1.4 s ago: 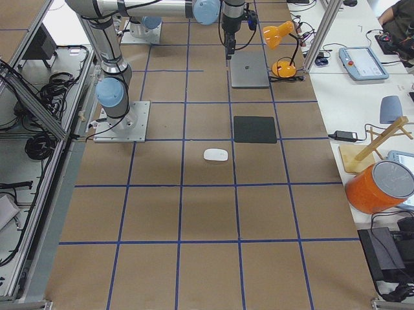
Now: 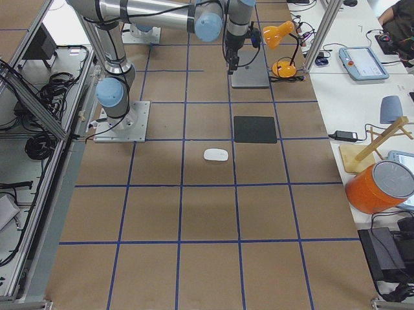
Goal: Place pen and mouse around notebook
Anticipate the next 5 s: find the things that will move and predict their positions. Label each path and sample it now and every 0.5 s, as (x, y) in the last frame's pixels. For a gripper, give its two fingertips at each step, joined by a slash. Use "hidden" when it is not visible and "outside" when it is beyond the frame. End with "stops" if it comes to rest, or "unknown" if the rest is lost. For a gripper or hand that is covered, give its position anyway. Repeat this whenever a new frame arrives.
white computer mouse: (216, 155) (216, 155) (216, 155) (216, 155) (216, 155) (234, 142) (248, 132) (251, 129) (255, 126) stops
pink pen: hidden (206, 11) (206, 11) (206, 11) (206, 11) (210, 12) (213, 19) (212, 38) (212, 57) (210, 62) (209, 66)
left gripper: outside (210, 12)/(210, 8) (208, 13)/(208, 9) (208, 13)/(208, 10) (208, 13)/(208, 10) (213, 14)/(212, 11) (216, 19)/(214, 18) (215, 38)/(212, 37) (213, 56)/(210, 56) outside outside
right gripper: (230, 74)/(230, 69) (230, 129)/(230, 123) (222, 154)/(222, 146) (219, 160)/(219, 151) (218, 161)/(218, 152) (236, 148)/(236, 139) (250, 137)/(250, 128) (254, 135)/(254, 125) (258, 132)/(257, 122) (249, 105)/(248, 97) (239, 77)/(239, 71)

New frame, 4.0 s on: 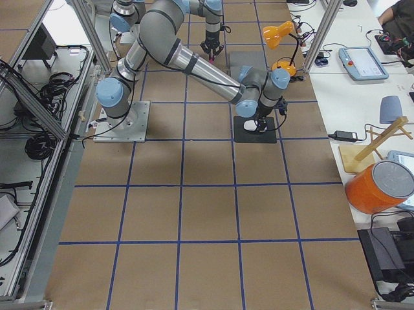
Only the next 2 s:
pink pen: (212, 57) (210, 62) (209, 66) (208, 70) (208, 70)
right gripper: (258, 132)/(257, 122) (249, 105)/(248, 97) (239, 77)/(239, 71) (231, 54)/(231, 49) (230, 50)/(230, 46)

